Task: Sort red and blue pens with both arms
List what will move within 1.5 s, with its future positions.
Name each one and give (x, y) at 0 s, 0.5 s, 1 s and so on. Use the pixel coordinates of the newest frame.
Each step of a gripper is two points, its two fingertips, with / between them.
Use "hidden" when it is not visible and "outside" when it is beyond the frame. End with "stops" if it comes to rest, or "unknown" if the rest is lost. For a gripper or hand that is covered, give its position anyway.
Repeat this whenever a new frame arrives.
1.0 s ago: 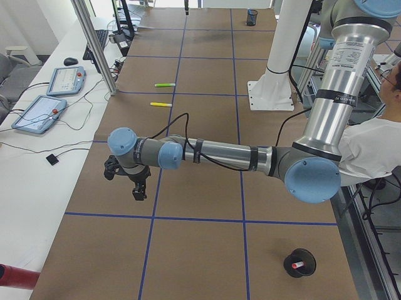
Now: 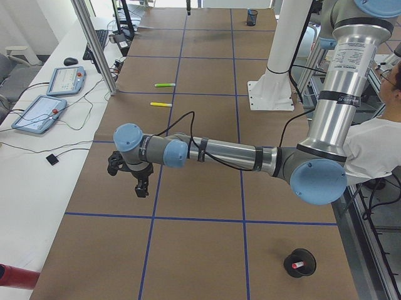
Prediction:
robot's left gripper: (146, 195)/(151, 174) (146, 185)/(151, 165) (145, 181)/(151, 162) (144, 177)/(151, 158)

